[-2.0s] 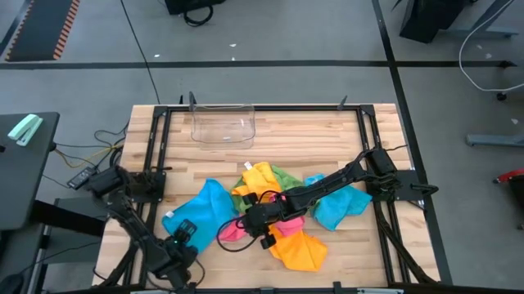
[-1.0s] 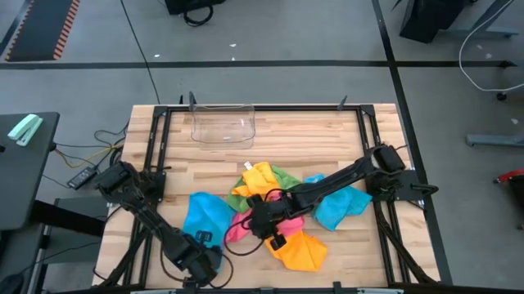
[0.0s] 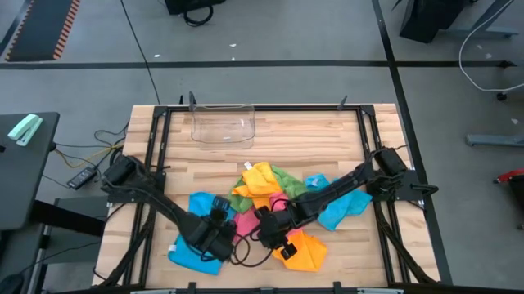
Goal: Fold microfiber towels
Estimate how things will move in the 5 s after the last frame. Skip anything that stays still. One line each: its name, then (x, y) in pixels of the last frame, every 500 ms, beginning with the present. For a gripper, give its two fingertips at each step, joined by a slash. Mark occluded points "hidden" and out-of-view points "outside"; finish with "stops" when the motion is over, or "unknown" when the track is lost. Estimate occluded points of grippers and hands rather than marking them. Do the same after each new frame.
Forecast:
blue microfiber towel: (201, 234) (201, 234) (201, 234) (202, 232) (205, 224) (207, 216) (209, 210) (208, 208) (207, 211) (200, 221) (199, 224)
robot's left gripper: (224, 214)/(221, 220) (230, 210)/(226, 218) (231, 211)/(227, 216) (229, 213)/(229, 214) (220, 184)/(220, 185) (222, 172)/(223, 175) (222, 201)/(220, 210) (221, 220)/(221, 226) (207, 233)/(207, 237) (197, 254)/(196, 256) (206, 245)/(206, 249)
robot's right gripper: (265, 247)/(260, 240) (264, 249)/(260, 241) (265, 251)/(261, 244) (265, 251)/(261, 244) (264, 251)/(259, 243) (253, 248)/(250, 240) (250, 236)/(248, 229) (242, 219)/(241, 212) (227, 197)/(226, 190) (225, 202)/(225, 195) (218, 210)/(217, 204)

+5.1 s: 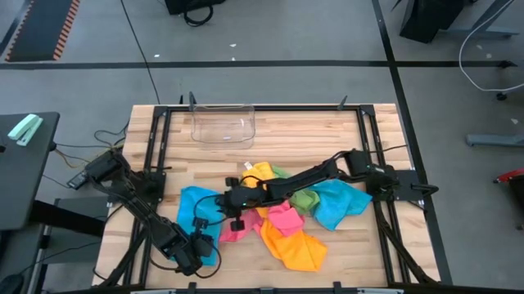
robot's left gripper: (206, 246)/(205, 249) (198, 250)/(198, 252) (195, 252)/(194, 254) (191, 252)/(191, 254) (191, 252)/(191, 253) (196, 247)/(196, 249) (196, 248)/(196, 249) (196, 248)/(196, 249) (197, 250)/(196, 251) (190, 252)/(189, 255) (195, 250)/(194, 255)
robot's right gripper: (217, 210)/(217, 204) (226, 208)/(224, 202) (228, 201)/(226, 195) (229, 214)/(225, 206) (233, 213)/(229, 201) (230, 216)/(226, 207) (227, 203)/(226, 202) (229, 191)/(227, 190) (243, 206)/(236, 197) (242, 219)/(235, 210) (235, 236)/(230, 224)

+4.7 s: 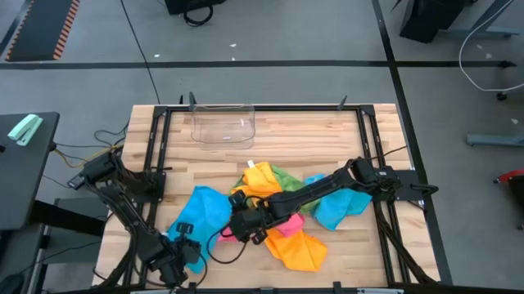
blue microfiber towel: (200, 225) (204, 234) (204, 238) stops
robot's left gripper: (190, 250)/(189, 254) (203, 258)/(202, 262) (203, 261)/(201, 264) (206, 217)/(205, 222) (209, 201)/(208, 207) (195, 192)/(194, 199) (201, 199)/(200, 204) (208, 215)/(208, 219) (207, 222)/(207, 225) (196, 200)/(195, 205) (196, 198)/(196, 204)
robot's right gripper: (238, 223)/(232, 212) (237, 234)/(232, 222) (234, 224)/(230, 212) (234, 241)/(232, 228) (244, 245)/(241, 233) (248, 251)/(246, 239) (248, 248)/(245, 236) (249, 247)/(247, 235) stops

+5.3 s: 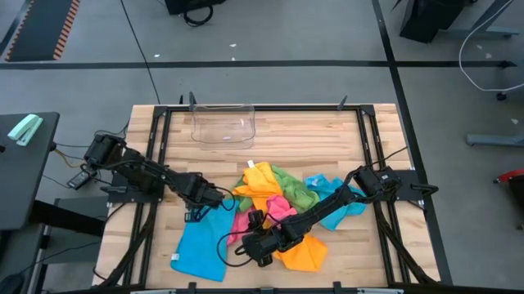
robot's left gripper: (197, 200)/(196, 202) (205, 204)/(205, 204) (219, 223)/(219, 224) (225, 235)/(225, 236) (240, 241)/(240, 242) (252, 245)/(251, 246) (255, 238)/(255, 239) (225, 224)/(225, 224) (209, 205)/(209, 205) (207, 200)/(207, 201) (203, 200)/(203, 200)
robot's right gripper: (248, 243)/(245, 231) (247, 242)/(245, 230) (252, 243)/(250, 232) (253, 244)/(250, 233) (263, 239)/(261, 227) (271, 233)/(270, 221) (270, 234)/(269, 221) stops

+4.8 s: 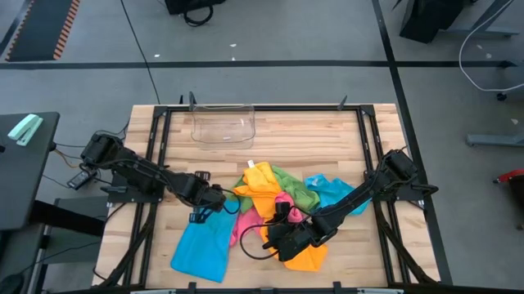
robot's left gripper: (206, 199)/(206, 200) (204, 196)/(204, 200) (205, 210)/(204, 217) (184, 249)/(186, 258) (178, 266)/(181, 275) (179, 265)/(181, 271) (182, 264)/(182, 264) (175, 264)/(175, 265) (168, 262)/(168, 262) (170, 261)/(168, 267) (171, 261)/(167, 267)
robot's right gripper: (267, 235)/(266, 222) (266, 235)/(266, 222) (266, 235)/(266, 222) (263, 232)/(262, 219) (260, 228)/(258, 215) (259, 228)/(258, 215) (259, 228)/(258, 215) (260, 229)/(258, 216) stops

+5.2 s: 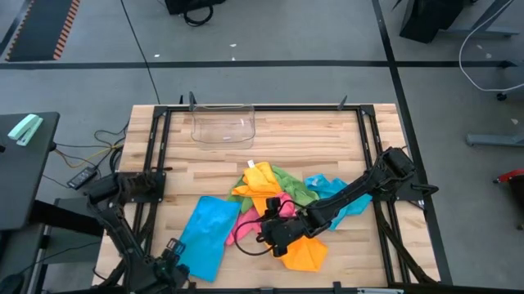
robot's left gripper: (171, 260)/(165, 269) (176, 259)/(168, 266) (174, 258)/(166, 265) (174, 259)/(166, 265) (172, 261)/(169, 264) (173, 275)/(173, 275) (177, 267)/(176, 269) (186, 263)/(180, 270) (185, 248)/(180, 255) (203, 228)/(198, 234) (201, 212)/(198, 216)

